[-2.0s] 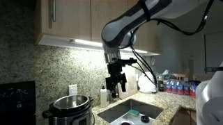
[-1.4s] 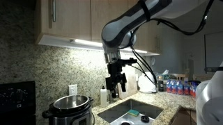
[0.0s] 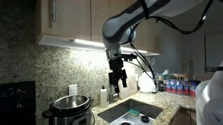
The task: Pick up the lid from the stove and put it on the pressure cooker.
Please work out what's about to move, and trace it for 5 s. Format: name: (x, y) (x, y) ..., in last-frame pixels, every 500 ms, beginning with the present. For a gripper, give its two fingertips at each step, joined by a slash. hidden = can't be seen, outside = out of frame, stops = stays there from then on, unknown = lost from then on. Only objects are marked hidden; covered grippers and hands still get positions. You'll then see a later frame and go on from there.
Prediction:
gripper: (125, 87)/(118, 92) (125, 87)/(118, 92) (121, 89)/(113, 93) (109, 94)/(99, 100) (91, 99)/(77, 105) (74, 113)/(56, 122) (71, 114)/(52, 123) (49, 122)/outside outside outside outside

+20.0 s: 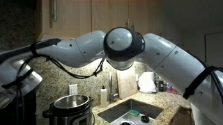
black pressure cooker lid: hidden hidden hidden hidden hidden hidden hidden (19, 109) (23, 111) (27, 112) (51, 97)
gripper: outside outside outside outside outside outside (5, 102)/(2, 102) (25, 93)/(22, 93) (28, 101)/(25, 100) (30, 104)/(27, 104) (56, 84)/(54, 83)

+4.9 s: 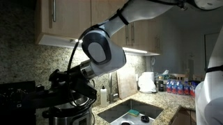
black pressure cooker lid: (48, 99) (72, 89) (77, 83) (83, 83) (89, 83) (95, 83) (105, 82) (118, 80) (116, 85) (107, 85) (105, 82)
gripper: (52, 86)/(50, 85) (72, 80)/(71, 79) (77, 75)/(76, 73) (82, 72)/(81, 71) (90, 72)/(89, 70) (92, 76)/(91, 75) (106, 72)/(105, 71) (116, 72)/(115, 71) (113, 78)/(112, 78) (105, 78)/(104, 77) (104, 74)/(103, 73)

